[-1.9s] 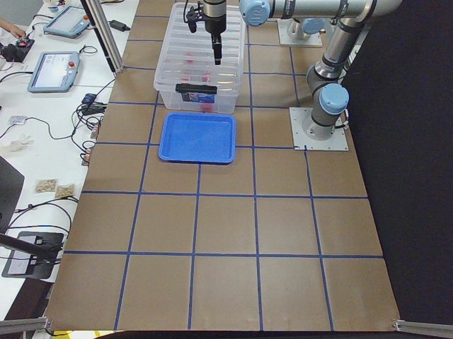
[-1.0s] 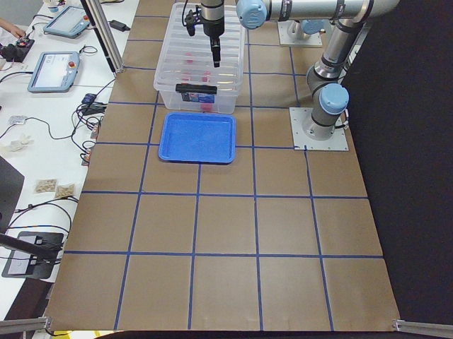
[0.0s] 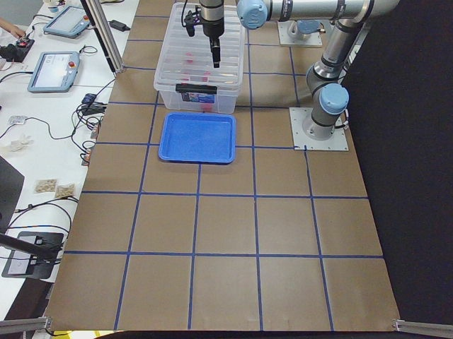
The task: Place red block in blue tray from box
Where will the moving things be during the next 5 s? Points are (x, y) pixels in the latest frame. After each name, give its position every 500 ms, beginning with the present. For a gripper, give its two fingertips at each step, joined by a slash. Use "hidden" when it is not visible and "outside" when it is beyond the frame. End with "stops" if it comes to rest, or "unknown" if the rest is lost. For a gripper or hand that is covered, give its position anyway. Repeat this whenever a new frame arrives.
clear plastic box lid: (203, 45) (204, 44) (204, 43) (204, 39) (204, 34) (205, 28) (206, 22) (206, 18) (207, 14) stops
robot's left gripper: (217, 68)/(215, 54) (217, 68)/(215, 53) (217, 68)/(215, 54) (217, 69)/(215, 54) (216, 68)/(214, 54) (210, 66)/(209, 51) (212, 70)/(211, 55) (209, 72)/(211, 58) (203, 68)/(210, 56) (202, 76)/(211, 64) (202, 83)/(210, 70)
robot's right gripper: (203, 5)/outside (203, 9)/(204, 0) (205, 10)/(206, 1) (205, 7)/outside (206, 3)/outside outside outside outside outside outside outside

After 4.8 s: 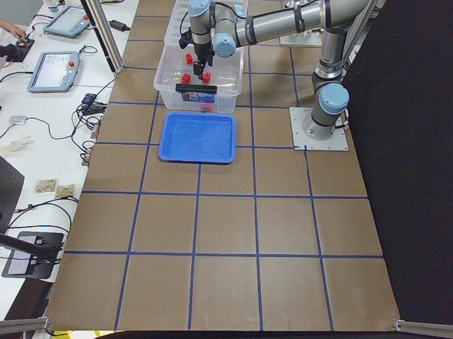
red block: hidden hidden hidden hidden hidden hidden hidden hidden (197, 66) (195, 79) (193, 97)
robot's left gripper: (202, 80)/(211, 68) (202, 86)/(210, 73) (202, 89)/(210, 77) (202, 93)/(211, 81) (202, 96)/(211, 84) (202, 98)/(211, 87) (206, 96)/(208, 93) (202, 92)/(205, 88) (198, 75)/(200, 71) (194, 68)/(196, 64) (190, 95)/(190, 90)

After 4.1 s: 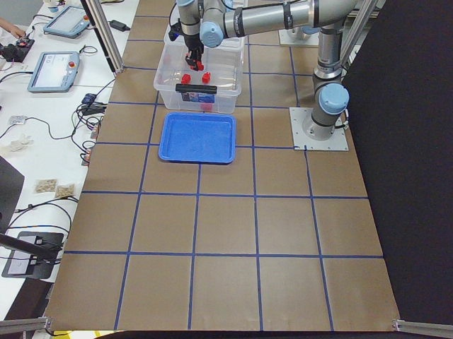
red block: (197, 66) (195, 84) (192, 101) (190, 117) (192, 132) (193, 142) stops
robot's left gripper: (197, 70)/(200, 66) (193, 72)/(194, 68) (190, 101)/(190, 96) (189, 125)/(190, 119) (191, 142)/(192, 137) (194, 146)/(194, 141) (195, 147)/(195, 142) (191, 148)/(192, 132) (187, 133)/(186, 116) (192, 101)/(189, 85) (198, 80)/(196, 65)

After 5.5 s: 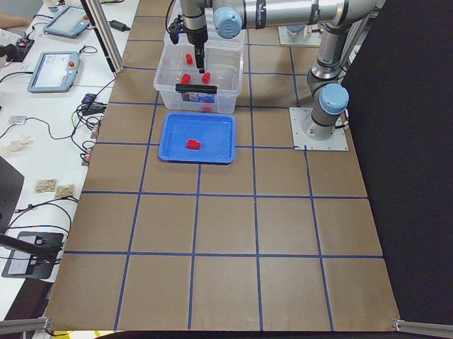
clear plastic box lid: (207, 11) (207, 11) (207, 11) (207, 12) (207, 18) (206, 24) (205, 31) (204, 38) (203, 43) stops
robot's left gripper: (203, 74)/(203, 59) (205, 70)/(205, 55) (205, 70)/(206, 55) (205, 70)/(206, 56) (205, 70)/(206, 56) (209, 68)/(210, 54) (214, 62)/(215, 48) (219, 60)/(219, 46) stops
robot's right gripper: outside outside outside outside outside outside outside (207, 4)/outside (206, 6)/outside (202, 1)/outside outside

